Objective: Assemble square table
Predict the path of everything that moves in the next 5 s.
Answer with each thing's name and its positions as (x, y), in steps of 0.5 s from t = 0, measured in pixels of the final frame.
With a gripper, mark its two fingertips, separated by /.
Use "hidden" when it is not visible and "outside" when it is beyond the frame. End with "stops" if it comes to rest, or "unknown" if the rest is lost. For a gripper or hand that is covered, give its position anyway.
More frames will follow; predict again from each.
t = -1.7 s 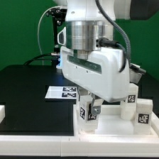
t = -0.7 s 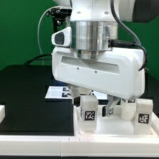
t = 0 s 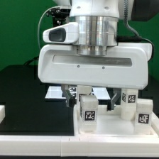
white table leg with tags: (89, 115) (92, 115) (94, 115) stops
white square tabletop: (116, 122) (119, 123) (121, 123) stops
gripper: (74, 107)/(106, 109) (83, 108)/(97, 110) (87, 107)/(92, 111) (87, 106)/(89, 111) (88, 105)/(112, 113) (79, 106)/(111, 111) (85, 108)/(102, 110) (87, 107)/(97, 111) (94, 107)/(94, 111) (95, 107)/(94, 112) (89, 104)/(104, 113)

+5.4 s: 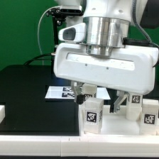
gripper: (82, 104)/(110, 112) (79, 102)/(105, 108) (87, 104)/(97, 107) (91, 105)/(93, 109) (98, 105)/(94, 107) (95, 102)/(99, 109) (92, 104)/(110, 111) (82, 105)/(113, 111) (80, 105)/(112, 112) (78, 103)/(109, 109) (81, 100)/(112, 104)

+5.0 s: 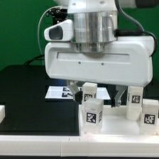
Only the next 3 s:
gripper: (81, 100)/(112, 104) (81, 109)/(111, 115) (85, 111)/(98, 114) (85, 110)/(89, 115) (89, 109)/(86, 114) (90, 109)/(85, 114) (96, 86)/(85, 93)

